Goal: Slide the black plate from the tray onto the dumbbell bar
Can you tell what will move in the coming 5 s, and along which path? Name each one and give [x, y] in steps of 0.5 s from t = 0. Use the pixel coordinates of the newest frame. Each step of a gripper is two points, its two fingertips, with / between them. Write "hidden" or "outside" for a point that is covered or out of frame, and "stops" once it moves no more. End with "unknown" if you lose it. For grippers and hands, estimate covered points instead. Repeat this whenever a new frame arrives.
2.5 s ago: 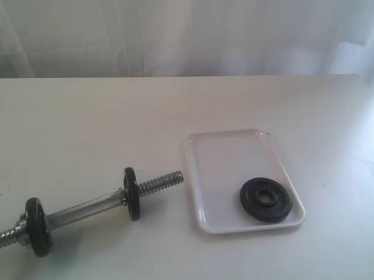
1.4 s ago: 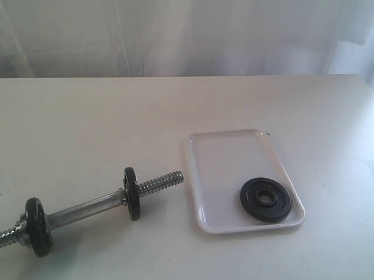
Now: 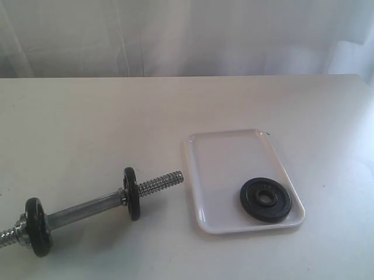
dumbbell bar with plates: [87, 209] [87, 209] [87, 209] [87, 209] [87, 209] [87, 209] [88, 208] [92, 206] stops
robot's left gripper: outside [91, 176]/[92, 177] [85, 181]/[99, 204] [88, 182]/[108, 218] [93, 196]/[110, 237] [96, 195]/[113, 236] [101, 212]/[105, 226] [112, 208]/[110, 226] stops

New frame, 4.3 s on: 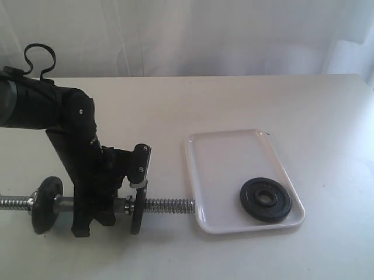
dumbbell bar with plates: [93, 205] [93, 205] [94, 202] [95, 200] [96, 197] [100, 191] [103, 185] [103, 185] [105, 186] stops
robot's left gripper: [112, 208]/[109, 226] [112, 208]/[109, 226] [112, 208]/[109, 226] [113, 208]/[110, 225] [117, 200]/[115, 217] [123, 189]/[121, 206] [125, 184]/[124, 201] [125, 184]/[124, 201] [128, 185]/[128, 201] stops
robot's right gripper: outside outside outside [353, 61]/[353, 61] [303, 138]/[303, 138] [305, 153]/[305, 153] [297, 169]/[310, 164] [279, 180]/[327, 162] [265, 183]/[313, 168] [242, 201]/[286, 181] [236, 208]/[279, 187]

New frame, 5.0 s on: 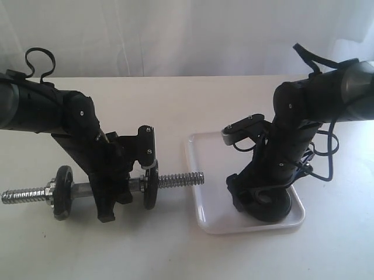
black weight plate: [266, 199] [264, 200] [264, 200] [264, 199] [264, 199] [263, 197] [257, 185] [235, 154] [226, 137] [232, 134] [233, 137]
dumbbell bar with plates: [107, 188] [107, 188] [107, 188] [107, 188] [108, 188] [110, 187] [110, 187] [110, 187] [111, 186] [113, 185] [114, 183]
robot's left gripper: [129, 185]/[130, 202] [129, 185]/[130, 202] [129, 185]/[130, 202] [129, 186]/[131, 202] [130, 186]/[132, 202] [131, 184]/[134, 200] [132, 183]/[135, 199] [132, 184]/[135, 199] [133, 181]/[137, 197] [135, 179]/[139, 194] [135, 176]/[139, 191]
robot's right gripper: [236, 208]/[279, 187] [241, 217]/[283, 195] [245, 217]/[281, 194] [246, 216]/[280, 190] [246, 216]/[280, 190] [247, 214]/[280, 187] [235, 200]/[269, 176] [217, 162]/[250, 153] [199, 161]/[218, 146] [221, 128]/[238, 123] [221, 138]/[237, 137]

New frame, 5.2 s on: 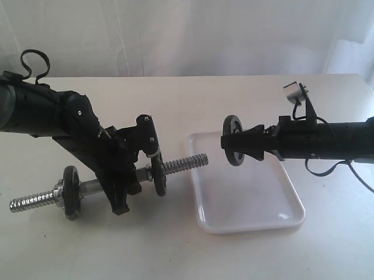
black weight plate: [233, 141] [227, 152] [226, 152] [223, 151] [218, 151] [213, 151] [209, 152] [206, 152] [205, 150] [193, 148] [174, 155]
dumbbell bar with plates: [115, 181] [118, 173] [121, 171] [122, 170] stops
robot's left gripper: [136, 175]/[140, 190] [139, 164]/[143, 180] [142, 161]/[145, 177] [142, 161]/[145, 177] [142, 161]/[145, 177] [140, 160]/[143, 176] [142, 160]/[145, 176] [141, 159]/[144, 175] [140, 156]/[143, 172] stops
robot's right gripper: [221, 141]/[237, 140] [215, 154]/[230, 149] [215, 153]/[230, 149] [208, 152]/[223, 149] [203, 151]/[219, 149] [198, 153]/[214, 149] [195, 155]/[211, 151] [191, 155]/[208, 150] [190, 155]/[206, 149] [183, 153]/[195, 146] [167, 161]/[184, 152]

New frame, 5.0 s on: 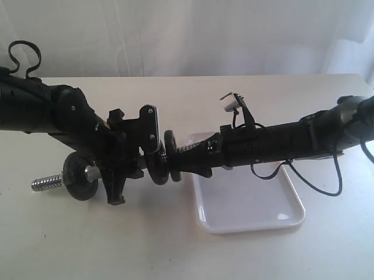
black weight plate: [172, 156] [168, 161] [165, 169] [162, 176] [159, 178] stops
dumbbell bar with plates: [121, 168] [121, 170] [120, 173] [116, 177] [111, 181] stops
robot's left gripper: [140, 155]/[143, 172] [141, 157]/[143, 174] [141, 163]/[142, 180] [138, 169]/[137, 187] [127, 178]/[128, 195] [130, 178]/[131, 195] [130, 178]/[131, 195] [130, 162]/[134, 208] [123, 149]/[132, 195] [108, 131]/[109, 132] [16, 130]/[18, 131]
robot's right gripper: [167, 162]/[184, 153] [173, 169]/[193, 153] [193, 140]/[209, 129] [230, 122]/[230, 122] [238, 125]/[239, 125] [237, 125]/[237, 125] [237, 125]/[237, 125] [237, 125]/[237, 125] [237, 125]/[237, 125] [237, 125]/[237, 125] [255, 118]/[255, 118]

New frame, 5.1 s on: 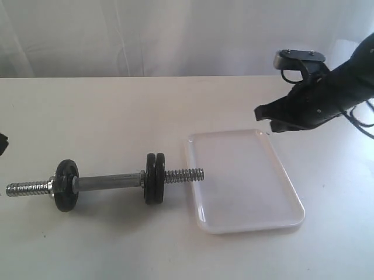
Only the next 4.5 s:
robot's right gripper: [272, 129]/[272, 129] [351, 141]/[351, 141] outside outside outside outside outside outside outside outside

